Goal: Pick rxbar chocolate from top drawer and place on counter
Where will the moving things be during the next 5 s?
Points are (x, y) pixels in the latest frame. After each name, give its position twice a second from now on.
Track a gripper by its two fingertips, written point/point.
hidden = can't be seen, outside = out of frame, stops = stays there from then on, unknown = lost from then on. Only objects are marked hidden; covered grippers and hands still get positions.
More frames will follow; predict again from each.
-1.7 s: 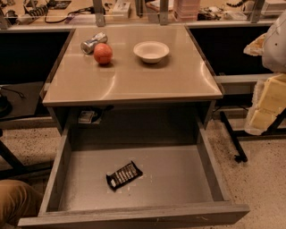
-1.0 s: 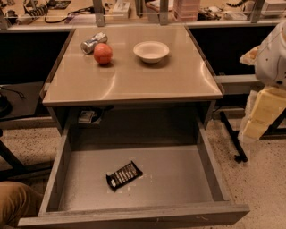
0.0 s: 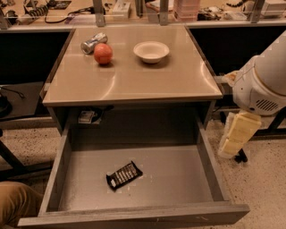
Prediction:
robot gripper with yellow fingers: (223, 155)/(224, 78) (206, 158)/(208, 85) (188, 161)/(191, 92) (170, 167)/(174, 102) (160, 177)/(162, 113) (150, 184)/(152, 122) (138, 189)/(140, 129) (128, 192)/(129, 134) (123, 195)/(123, 139) (119, 199)/(119, 144) (119, 200)/(119, 144)

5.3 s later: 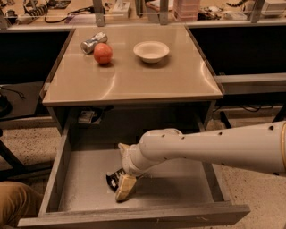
black rxbar chocolate bar: (124, 176) (124, 176) (124, 175) (124, 174) (125, 172) (130, 154) (136, 136) (139, 133) (148, 110) (159, 82) (170, 63)
gray wooden drawer: (134, 173) (134, 172) (134, 171) (134, 168) (134, 165) stops
robot gripper with yellow fingers: (119, 200)/(119, 145) (119, 199)/(117, 154) (118, 195)/(116, 165) (116, 189)/(116, 166) (114, 182)/(116, 166) (119, 163)/(120, 151) (123, 143)/(124, 136) (126, 140)/(126, 133) (135, 118)/(136, 111) (147, 89)/(148, 82) (157, 69)/(158, 62)

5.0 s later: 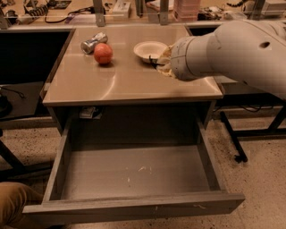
black rxbar chocolate bar: (170, 63) (167, 58) (157, 66) (151, 76) (147, 80) stops
robot gripper with yellow fingers: (157, 69)/(158, 62) (157, 64)/(157, 57) (149, 71)/(150, 65) (143, 82)/(144, 76) (141, 86)/(141, 80) (141, 86)/(141, 77) (140, 87)/(140, 69) (140, 88)/(142, 61) (141, 89)/(143, 53) (142, 89)/(145, 47) (145, 89)/(149, 46)

